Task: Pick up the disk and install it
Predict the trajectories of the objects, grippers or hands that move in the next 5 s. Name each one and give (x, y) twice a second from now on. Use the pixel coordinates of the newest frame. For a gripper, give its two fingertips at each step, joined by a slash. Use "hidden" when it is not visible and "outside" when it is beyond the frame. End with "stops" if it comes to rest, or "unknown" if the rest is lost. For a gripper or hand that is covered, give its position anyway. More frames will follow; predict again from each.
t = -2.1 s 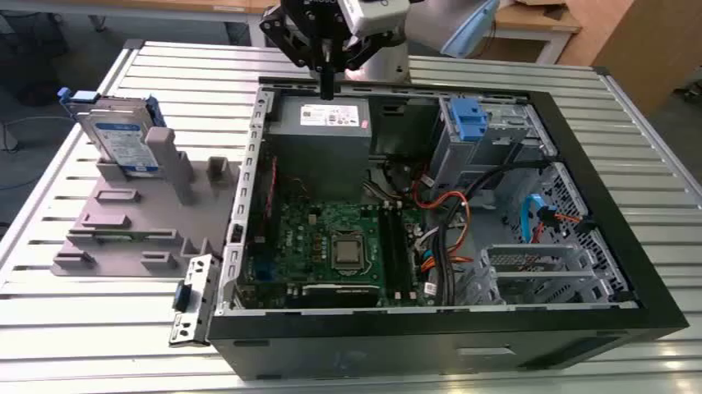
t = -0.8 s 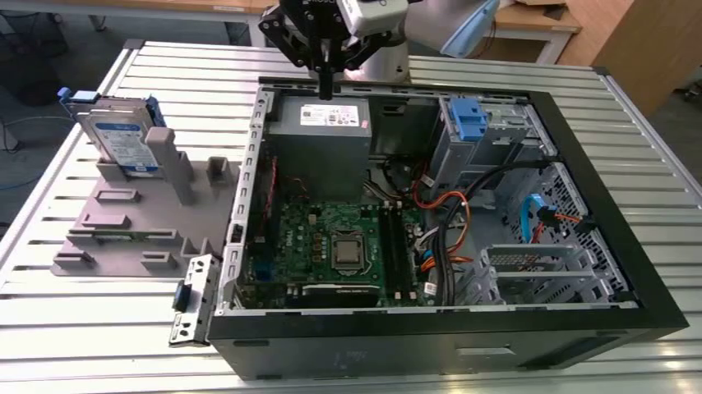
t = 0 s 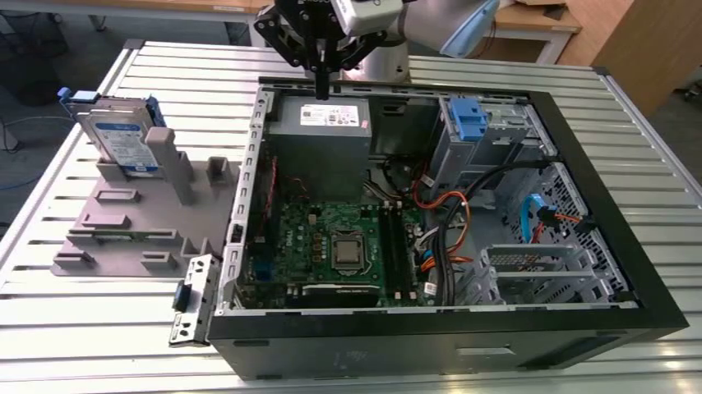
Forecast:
gripper: (318, 97)/(318, 97) (316, 97)/(316, 97) (315, 97)/(314, 97) (314, 97)/(313, 97) (312, 97)/(311, 97) (308, 97)/(307, 97) (306, 97)/(305, 97) (305, 97)/(305, 97) (304, 97)/(303, 97) (297, 97)/(296, 97) (287, 96)/(287, 96)

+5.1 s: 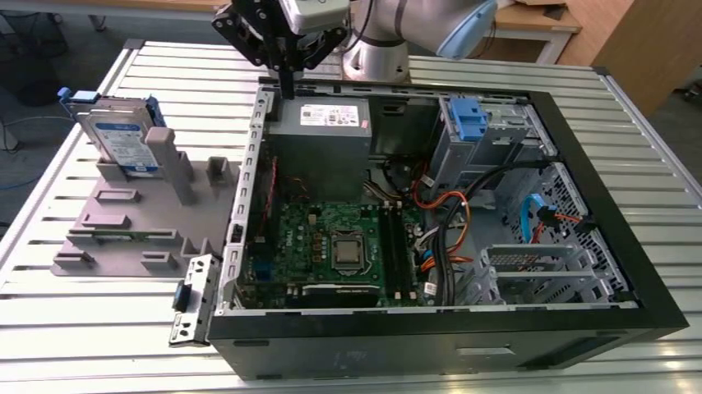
gripper: (286, 96)/(285, 96) (277, 96)/(277, 96) (275, 96)/(275, 96) (275, 96)/(274, 96) (273, 96)/(272, 96) (271, 96)/(270, 96) (270, 96)/(269, 96) (268, 96)/(267, 96) (266, 96)/(265, 96) (262, 96)/(261, 96) (252, 96)/(251, 96)

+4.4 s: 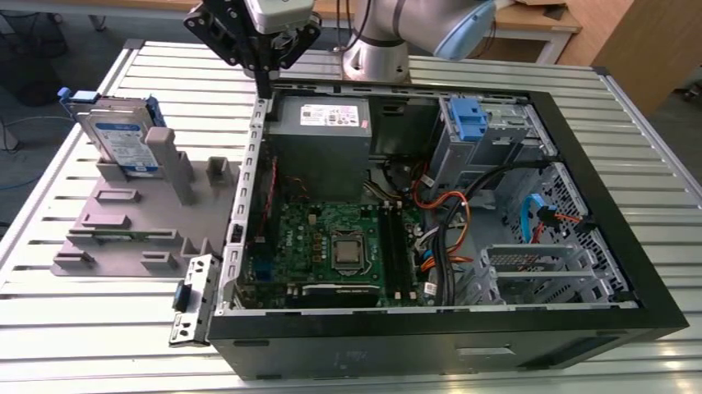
gripper: (263, 96)/(263, 96) (254, 96)/(253, 96) (245, 96)/(244, 96) (244, 96)/(244, 96) (244, 96)/(243, 96) (241, 96)/(240, 96) (234, 96)/(234, 96) (229, 96)/(228, 96) (223, 96)/(223, 96) (219, 96)/(219, 96) (217, 96)/(217, 96)

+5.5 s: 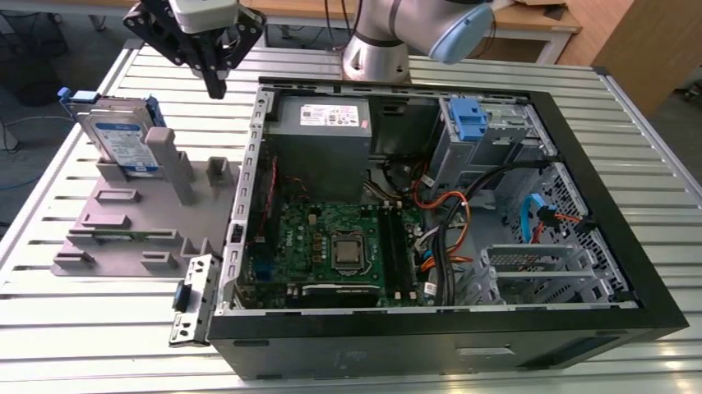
gripper: (215, 96)/(214, 96) (214, 96)/(214, 96) (214, 96)/(214, 96) (209, 96)/(209, 96) (204, 97)/(204, 97) (199, 97)/(199, 97) (199, 97)/(198, 97) (199, 97)/(198, 97) (195, 97)/(195, 97) stops

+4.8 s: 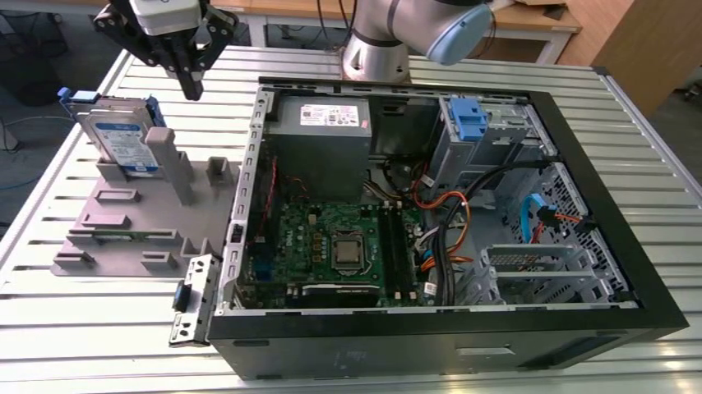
gripper: (191, 97)/(191, 97) (191, 97)/(191, 97) (189, 97)/(189, 97) (183, 97)/(183, 97) (179, 98)/(178, 98) (178, 98)/(178, 98) (176, 98)/(175, 98) (175, 98)/(174, 98) (171, 98)/(170, 98) (163, 98)/(163, 98) (155, 97)/(154, 97)

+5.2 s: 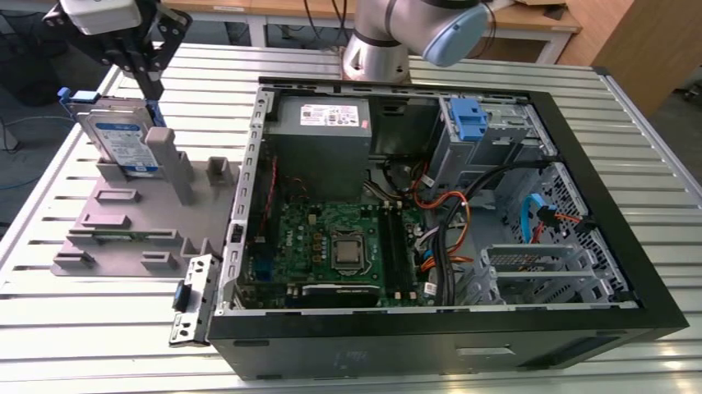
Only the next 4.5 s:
gripper: (151, 97)/(150, 97) (143, 97)/(143, 97) (138, 97)/(137, 97) (132, 98)/(132, 98) (127, 98)/(126, 98) stops

